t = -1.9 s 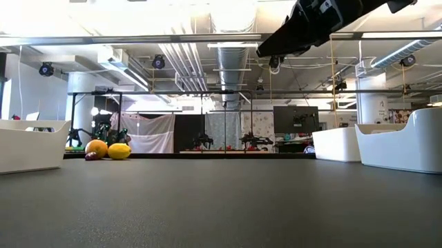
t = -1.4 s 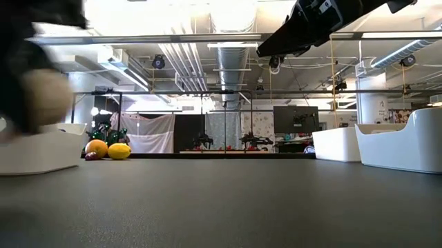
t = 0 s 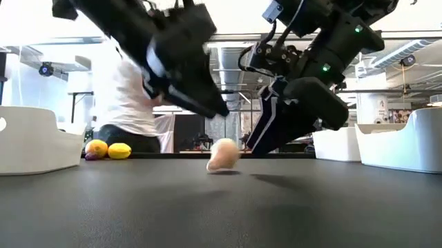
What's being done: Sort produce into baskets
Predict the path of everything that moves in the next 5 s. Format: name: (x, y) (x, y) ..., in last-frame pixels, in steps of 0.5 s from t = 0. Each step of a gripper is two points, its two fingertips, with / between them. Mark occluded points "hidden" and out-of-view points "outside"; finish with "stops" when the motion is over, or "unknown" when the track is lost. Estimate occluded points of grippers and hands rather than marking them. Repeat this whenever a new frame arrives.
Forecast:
beige potato: (223, 155) (201, 157) (180, 160) (214, 155) (261, 118) hidden hidden hidden hidden hidden hidden
left gripper: (227, 115)/(213, 118) (179, 116)/(171, 113) (131, 117)/(128, 109) (142, 107)/(136, 104) (150, 104)/(144, 104) (154, 97)/(147, 92) (156, 84)/(148, 72) (161, 69)/(154, 59) (167, 53)/(162, 49) (171, 44)/(167, 43) outside
right gripper: (255, 155)/(247, 146) (207, 155)/(216, 149) (160, 155)/(185, 152) (196, 160)/(218, 156) (247, 127)/(264, 124) (294, 114)/(309, 112) (333, 133)/(347, 131) (318, 114)/(327, 112) (290, 86)/(292, 82) (259, 57)/(259, 55) (235, 43)/(239, 44)

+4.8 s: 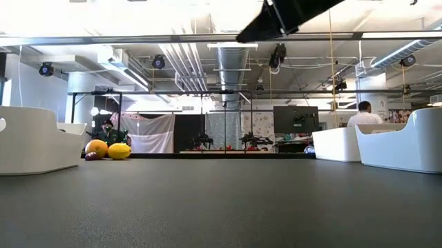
left gripper: outside outside outside outside outside outside outside outside (143, 94)/(126, 93) (145, 96)/(132, 95) (147, 97)/(138, 97)
right gripper: (237, 39)/(240, 41) (233, 48)/(237, 50) (242, 61)/(246, 62) (243, 62)/(246, 62) (244, 64)/(247, 64) (245, 66)/(249, 67) (218, 104)/(223, 102) (191, 142)/(198, 138) (164, 180)/(173, 174) (210, 149)/(217, 144) (256, 118)/(262, 114)

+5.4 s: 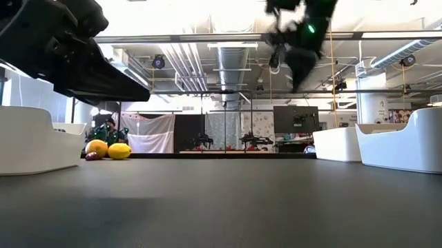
left gripper: (148, 99)/(142, 99) (151, 94)/(146, 94) (160, 66)/(153, 67) outside outside outside outside outside outside outside (249, 94)/(237, 92)
right gripper: (294, 92)/(298, 90) (344, 130)/(348, 129) (337, 127)/(348, 124) (320, 95)/(325, 89) (296, 69)/(295, 60) (282, 81)/(282, 71) (277, 94)/(277, 86) (276, 96)/(276, 88) (277, 96)/(277, 89) (286, 94)/(290, 77) (302, 89)/(313, 57)

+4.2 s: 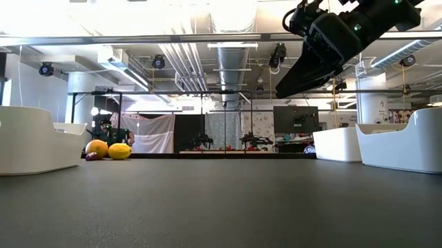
pale ginger root: hidden hidden (230, 93) (243, 124) (255, 155) hidden hidden hidden hidden hidden hidden
left gripper: outside outside (244, 91)/(233, 92) (220, 78)/(216, 87) (196, 65)/(198, 83) (183, 46)/(183, 61) (172, 25)/(168, 33) (161, 4)/(153, 6) outside outside outside
right gripper: (277, 96)/(277, 89) (293, 92)/(299, 69) (301, 95)/(313, 63) (281, 131)/(292, 111) (260, 166)/(271, 159) (280, 161)/(289, 156) (310, 146)/(318, 141) (340, 130)/(346, 126) (338, 104)/(342, 98) (329, 74)/(330, 67) (319, 44)/(317, 35)

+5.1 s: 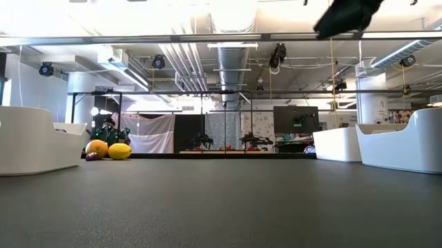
right gripper: (317, 38)/(315, 29) (300, 46)/(300, 41) (283, 54)/(285, 54) (279, 55)/(282, 56) stops

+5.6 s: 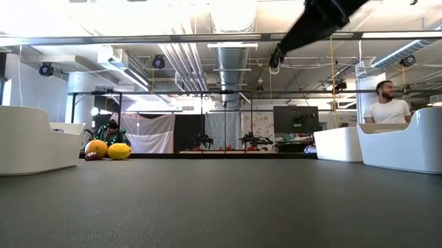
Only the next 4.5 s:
right gripper: (278, 50)/(280, 51) (274, 47)/(277, 52) (270, 44)/(274, 53) (246, 73)/(253, 80) (209, 124)/(221, 125) (172, 175)/(189, 170) (167, 185)/(184, 178) (174, 185)/(189, 179) (177, 185)/(192, 179) (178, 185)/(192, 179)

